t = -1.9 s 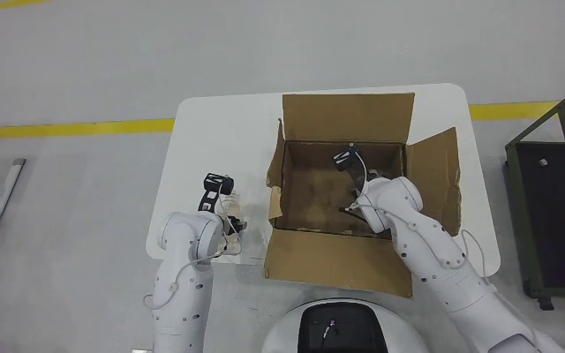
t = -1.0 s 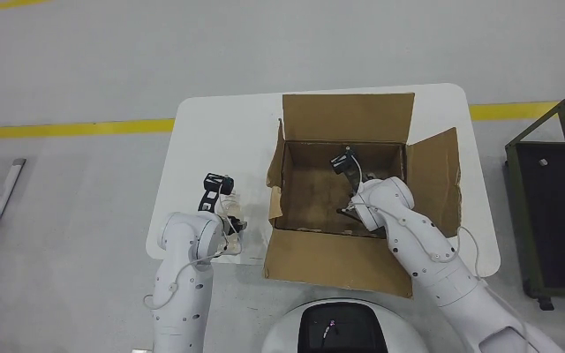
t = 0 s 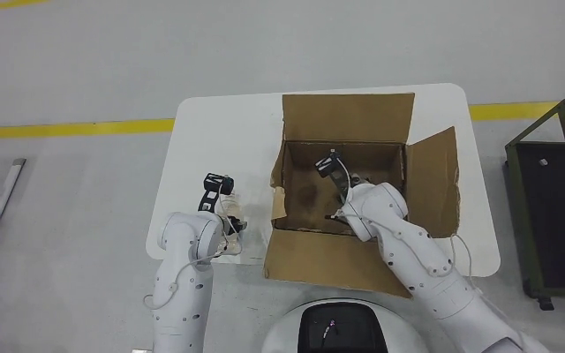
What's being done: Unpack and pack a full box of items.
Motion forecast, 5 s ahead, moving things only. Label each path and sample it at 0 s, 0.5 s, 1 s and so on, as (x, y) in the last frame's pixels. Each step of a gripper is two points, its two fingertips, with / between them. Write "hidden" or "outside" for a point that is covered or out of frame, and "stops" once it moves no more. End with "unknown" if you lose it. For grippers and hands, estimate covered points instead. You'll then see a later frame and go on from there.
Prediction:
round metal flange: (357, 184) (362, 173) (368, 162) (408, 122) (508, 124) (481, 190) (458, 225) (450, 232) stops
robot's right gripper: (346, 188)/(352, 184) (360, 161)/(368, 159) (365, 159)/(372, 157) (407, 117)/(416, 115) (511, 117)/(521, 120) (475, 188)/(484, 189) (451, 223)/(459, 222) (442, 229)/(455, 227) (435, 221)/(477, 218) (517, 151)/(548, 156) (543, 112)/(544, 112)

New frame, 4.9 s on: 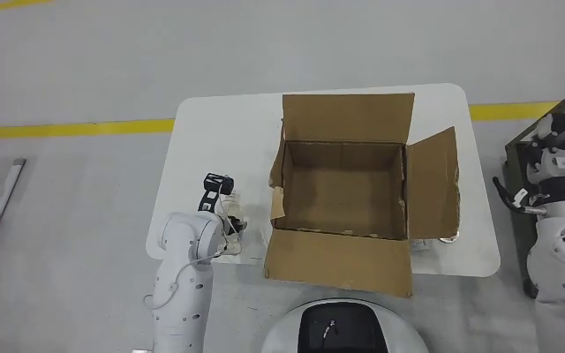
open cardboard box: (347, 191) (347, 191) (347, 191) (348, 191) (347, 191) (344, 191) (342, 192) (321, 194) (315, 193) stops
clear plastic water bottle: (230, 223) (230, 223) (230, 222) (227, 220) (219, 205) (221, 195) (220, 189) (220, 172) (256, 168) (272, 176) (281, 187)
robot's left gripper: (202, 213)/(249, 225) (197, 214)/(244, 225) (196, 216)/(241, 226) (210, 221)/(231, 225) (207, 209)/(229, 212) (208, 194)/(232, 197) (209, 195)/(233, 198) (199, 175)/(226, 179) (243, 167)/(272, 178) (270, 189)/(295, 200) (272, 196)/(295, 203)
robot's right gripper: (548, 116)/(549, 116) (514, 114)/(515, 114) (500, 117)/(500, 117) (481, 134)/(499, 136) (455, 139)/(474, 160) (430, 159)/(444, 170) (430, 170)/(430, 170) (405, 169)/(405, 169) stops

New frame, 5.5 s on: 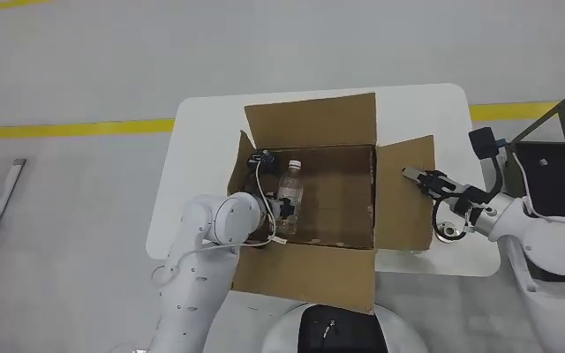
open cardboard box: (315, 197) (314, 192) (314, 190) (324, 189) (329, 188) stops
robot's left gripper: (278, 203)/(300, 206) (281, 205)/(302, 203) (272, 205)/(308, 200) (260, 197)/(307, 193) (235, 185)/(285, 179) (229, 174)/(282, 172) stops
robot's right gripper: (402, 171)/(403, 171) (405, 170)/(405, 170) (404, 170)/(404, 170) (410, 169)/(411, 169) (411, 158)/(425, 168) (466, 151)/(503, 166) (492, 209)/(501, 208) (488, 213)/(488, 213) (448, 237)/(449, 237) (444, 228)/(444, 228) (444, 226)/(444, 226)

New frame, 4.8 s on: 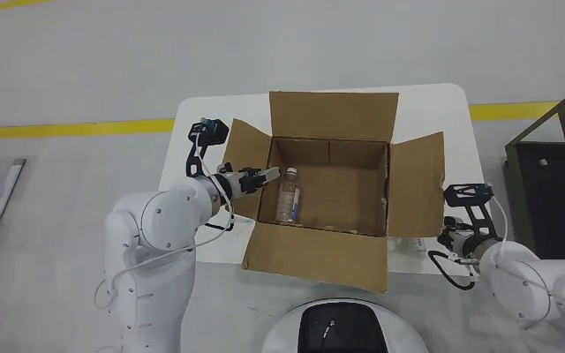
white spray bottle: (415, 228) (415, 228) (415, 228) (415, 228) (415, 228) (415, 228) (415, 228) (419, 223) (437, 202) (455, 181) (466, 163)
robot's right gripper: (441, 227)/(442, 227) (438, 231)/(442, 231) (419, 228)/(447, 228) (421, 220)/(470, 222) (448, 221)/(483, 229) (419, 227)/(447, 229) (410, 230)/(438, 231) (408, 230)/(435, 231) (422, 225)/(432, 225) (448, 191)/(457, 194) (474, 163)/(475, 168)

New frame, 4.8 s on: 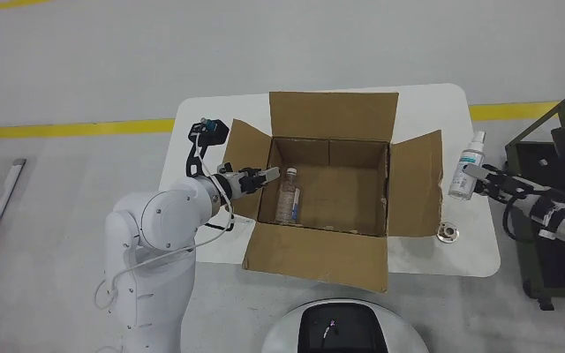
white spray bottle: (468, 167) (463, 158) (389, 166) (360, 179) (338, 189) (320, 195) (310, 200) (309, 203) (322, 204) (325, 205) (318, 204)
robot's left gripper: (229, 174)/(282, 172) (229, 174)/(282, 172) (229, 174)/(282, 172) (229, 174)/(282, 172) (214, 165)/(264, 160) (196, 168)/(242, 153) (199, 171)/(246, 157) (207, 172)/(254, 160) (215, 168)/(264, 160) (226, 171)/(277, 169) (227, 173)/(279, 171)
robot's right gripper: (465, 169)/(469, 174) (463, 162)/(463, 166) (387, 171)/(391, 174) (357, 183)/(363, 185) (336, 193)/(343, 194) (311, 196)/(319, 198) (304, 198)/(320, 202) (311, 173)/(322, 177) (469, 132)/(469, 132) (503, 210)/(504, 210) (492, 222)/(492, 222)

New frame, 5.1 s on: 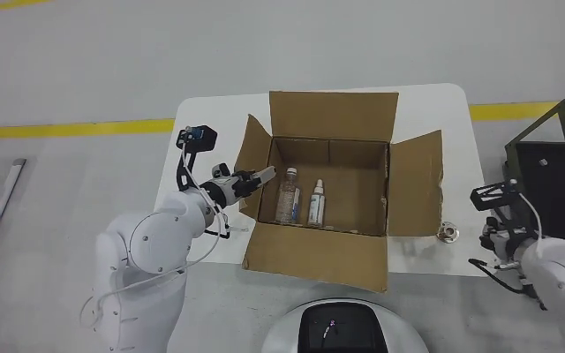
round metal flange: (448, 232) (448, 232) (448, 232) (448, 232) (448, 232) (448, 232) (460, 216) (468, 196) (458, 185) (432, 178) (380, 176)
robot's right gripper: (487, 228)/(487, 228) (466, 228)/(472, 226) (447, 232)/(467, 225) (443, 236)/(466, 228) (440, 239)/(462, 230) (440, 236)/(462, 228) (447, 231)/(454, 228) (492, 169)/(499, 171) (466, 169)/(466, 169) (452, 178)/(452, 177) (385, 177)/(389, 175)

